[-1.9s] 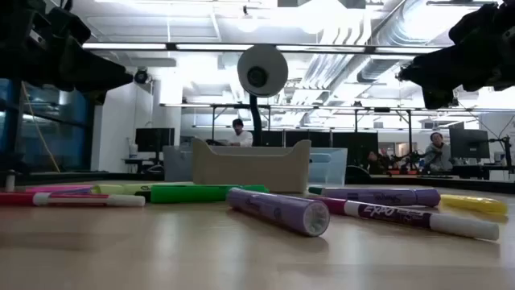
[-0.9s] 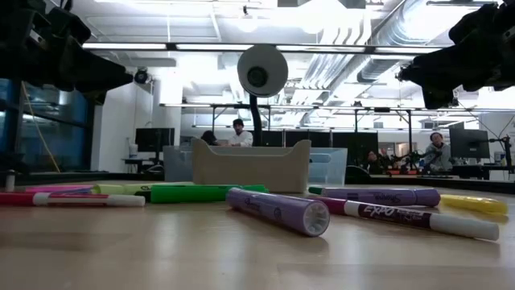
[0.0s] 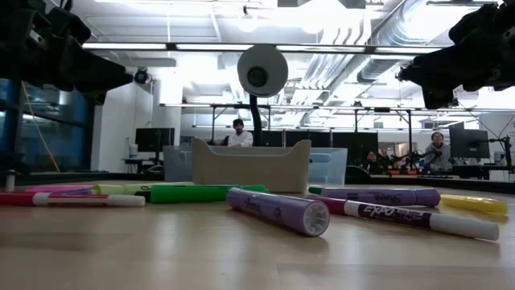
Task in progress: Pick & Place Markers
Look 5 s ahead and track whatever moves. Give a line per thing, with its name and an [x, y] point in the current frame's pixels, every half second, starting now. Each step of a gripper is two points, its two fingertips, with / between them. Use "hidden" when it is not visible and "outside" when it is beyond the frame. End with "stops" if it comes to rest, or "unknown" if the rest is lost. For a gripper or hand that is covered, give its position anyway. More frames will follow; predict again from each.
robot's right gripper: [415, 64]/[404, 75] [415, 64]/[404, 75] [415, 64]/[404, 75] [415, 64]/[404, 75] [415, 64]/[404, 75] [415, 64]/[404, 75] [429, 51]/[415, 65] [421, 61]/[409, 73] [410, 88]/[400, 102] [417, 107]/[421, 124] [414, 141]/[430, 151]

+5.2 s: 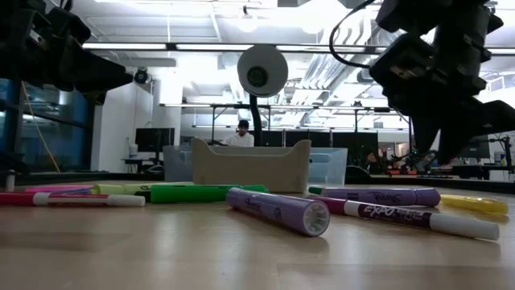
yellow highlighter: [472, 204] [472, 204] [472, 204] [472, 204] [472, 204] [476, 204] [482, 205] [482, 204] [461, 188] [427, 162] [393, 147]
robot's right gripper: [423, 158]/[442, 167] [429, 160]/[459, 164] [444, 174]/[477, 175] [441, 189]/[474, 191] [441, 205]/[476, 207] [460, 220]/[483, 219] [467, 221]/[480, 220] [471, 221]/[477, 220] [450, 196]/[455, 196] [406, 162]/[411, 164] [363, 139]/[367, 141]

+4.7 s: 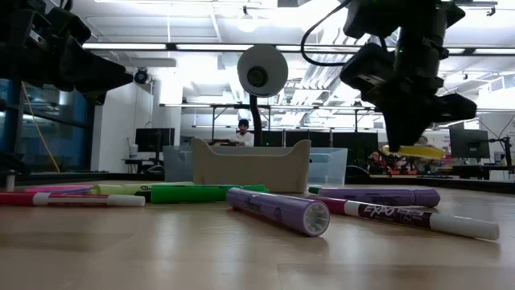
yellow highlighter: [413, 151] [380, 144] [347, 136] [325, 141] [319, 165] [314, 180] [311, 182] stops
robot's right gripper: [393, 154]/[397, 155] [342, 131]/[346, 133] [325, 121]/[328, 123] [308, 135]/[311, 137] [314, 151]/[317, 152] [316, 152]/[323, 154] [323, 124]/[330, 128] [345, 109]/[349, 112] [372, 100]/[368, 105] [401, 106]/[390, 113] [389, 150]/[373, 157]

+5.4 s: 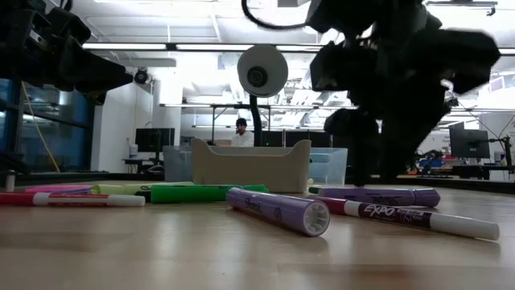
purple Sharpie highlighter: [379, 197] [379, 197] [379, 197] [379, 197] [381, 197] [346, 168] [303, 131] [267, 108] [260, 137] hidden hidden
robot's right gripper: [384, 184]/[358, 189] [381, 202]/[356, 202] [383, 219]/[357, 216] [381, 222]/[356, 216] [380, 223]/[368, 219] [350, 199]/[343, 198] [287, 126]/[284, 126] [260, 110]/[260, 111] [251, 141]/[251, 141] [251, 159]/[252, 157] [249, 157]/[250, 155]

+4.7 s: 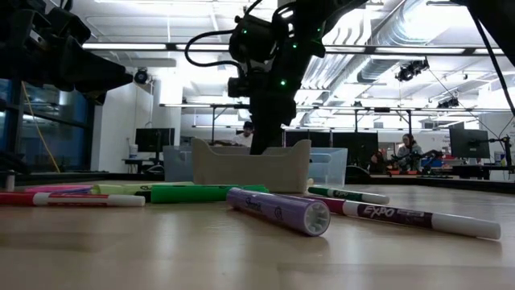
robot's right gripper: [250, 159]/[251, 157] [246, 142]/[250, 140] [273, 125]/[285, 129] [342, 136]/[356, 139] [340, 166]/[362, 171] [350, 196]/[371, 198] [363, 207]/[378, 207] [380, 207]/[388, 208] [389, 208]/[391, 208] [397, 163]/[398, 163] [356, 103]/[356, 103]

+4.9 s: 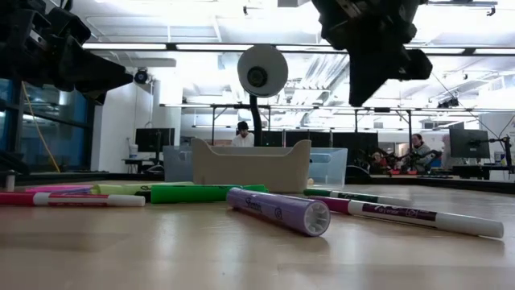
green Expo marker: [356, 197] [356, 197] [356, 197] [356, 197] [358, 197] [360, 197] [360, 197] [359, 182] [345, 150] [327, 105] [320, 78]
robot's right gripper: [355, 105]/[355, 105] [371, 137]/[372, 138] [360, 179]/[379, 183] [358, 221]/[376, 220] [366, 225]/[376, 224] [371, 225]/[375, 224] [374, 225]/[376, 224] [373, 197]/[375, 197] [354, 157]/[355, 157] [326, 100]/[327, 101] [316, 83]/[317, 84]

